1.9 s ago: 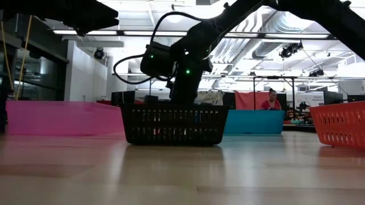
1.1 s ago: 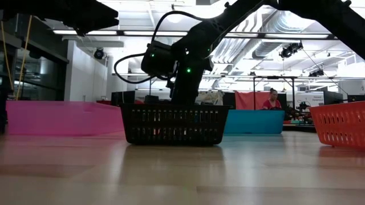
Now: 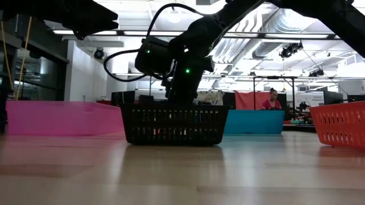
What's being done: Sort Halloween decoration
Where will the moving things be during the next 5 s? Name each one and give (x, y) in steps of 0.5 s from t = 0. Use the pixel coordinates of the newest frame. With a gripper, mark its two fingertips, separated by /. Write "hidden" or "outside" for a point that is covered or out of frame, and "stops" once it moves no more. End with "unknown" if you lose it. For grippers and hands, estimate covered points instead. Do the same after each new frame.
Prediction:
robot's left gripper: (118, 24)/(117, 17) (118, 24)/(117, 17) (118, 24)/(117, 17) (118, 24)/(118, 16) (118, 23)/(118, 14) (118, 24)/(118, 15) (118, 24)/(118, 16) (117, 32)/(114, 25) (138, 47)/(140, 44) (144, 49)/(145, 44) (144, 52)/(145, 47)
robot's right gripper: (166, 135)/(177, 135) (168, 133)/(178, 134) (169, 134)/(179, 134) (175, 134)/(176, 134) (178, 130)/(178, 129) (219, 104)/(219, 104) (255, 100)/(255, 100) (216, 59)/(216, 59) (216, 63)/(216, 63) (222, 76)/(222, 76) (244, 105)/(244, 105)

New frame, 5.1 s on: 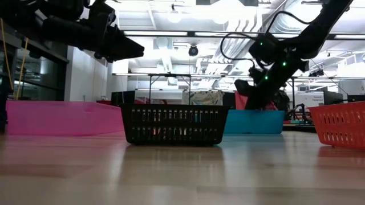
robot's left gripper: (143, 54)/(144, 50) (141, 61)/(142, 56) (145, 44)/(145, 38) (143, 27)/(139, 19) (66, 27)/(46, 5) outside outside outside outside outside outside
robot's right gripper: (245, 110)/(246, 110) (230, 93)/(240, 97) (206, 23)/(208, 34) (208, 13)/(208, 25) (206, 12)/(207, 23) (206, 13)/(207, 25) (206, 17)/(207, 27) stops

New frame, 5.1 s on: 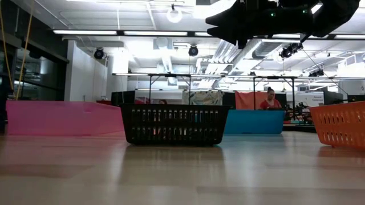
small dark Halloween decoration: hidden hidden hidden (173, 55) (177, 52) (184, 59) (202, 87) hidden hidden hidden hidden
robot's left gripper: outside outside (27, 44)/(26, 44) (167, 64)/(167, 64) (178, 52)/(178, 52) (179, 59)/(179, 59) (206, 92)/(206, 92) (209, 94)/(210, 94) (182, 70)/(185, 67) (143, 38)/(142, 30) (137, 32)/(134, 25)
robot's right gripper: (206, 20)/(207, 30) (206, 20)/(207, 30) (206, 21)/(207, 32) (206, 23)/(207, 34) (206, 20)/(206, 30) (207, 12)/(206, 22) outside/(208, 9) outside/(208, 9) outside/(208, 10) (208, 4)/(207, 16) (207, 7)/(207, 20)

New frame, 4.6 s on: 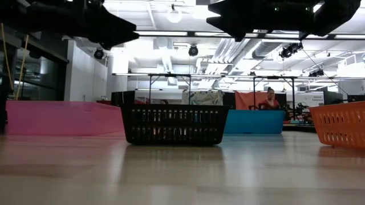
robot's left gripper: (139, 35)/(137, 28) (137, 32)/(134, 25) (137, 32)/(134, 25) (138, 29)/(135, 20) stops
robot's right gripper: (208, 7)/(207, 18) (202, 7)/(201, 24) outside outside outside outside outside outside outside outside outside

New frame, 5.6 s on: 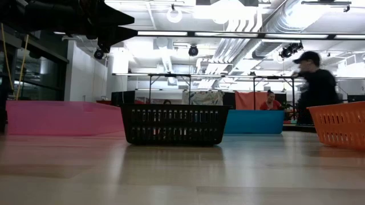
small gray Halloween decoration: hidden (287, 44) (208, 54) (203, 35) (202, 29) (201, 27) (208, 48) (221, 91) hidden hidden hidden
robot's left gripper: (137, 32)/(135, 21) (137, 33)/(135, 22) (137, 37)/(134, 27) (142, 43)/(140, 35) (150, 35)/(149, 25) (149, 27)/(149, 27) (149, 26)/(149, 26) (150, 33)/(150, 33) (150, 33)/(150, 33) (150, 33)/(150, 33) (149, 38)/(149, 38)
robot's right gripper: outside (277, 58)/(277, 58) (205, 39)/(205, 39) (202, 39)/(202, 39) (200, 29)/(200, 29) (200, 27)/(200, 27) (198, 40)/(198, 40) (225, 98)/(225, 98) (226, 112)/(226, 112) (226, 113)/(229, 113) (210, 92)/(217, 94)

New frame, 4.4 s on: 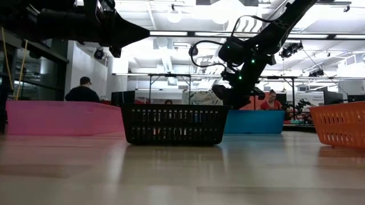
robot's left gripper: (150, 33)/(150, 33) (150, 36)/(150, 36) (149, 38)/(149, 38) (149, 33)/(149, 33) (148, 29)/(148, 29) (148, 30)/(148, 30) (148, 30)/(148, 30) outside outside outside outside
robot's right gripper: (227, 113)/(228, 113) (214, 100)/(221, 101) (212, 36)/(212, 44) (211, 27)/(211, 31) (209, 34)/(209, 34) (237, 11)/(235, 15) (265, 11)/(262, 18) outside/(278, 7) (283, 11)/(278, 20) (273, 31)/(269, 38) (269, 39)/(266, 44)

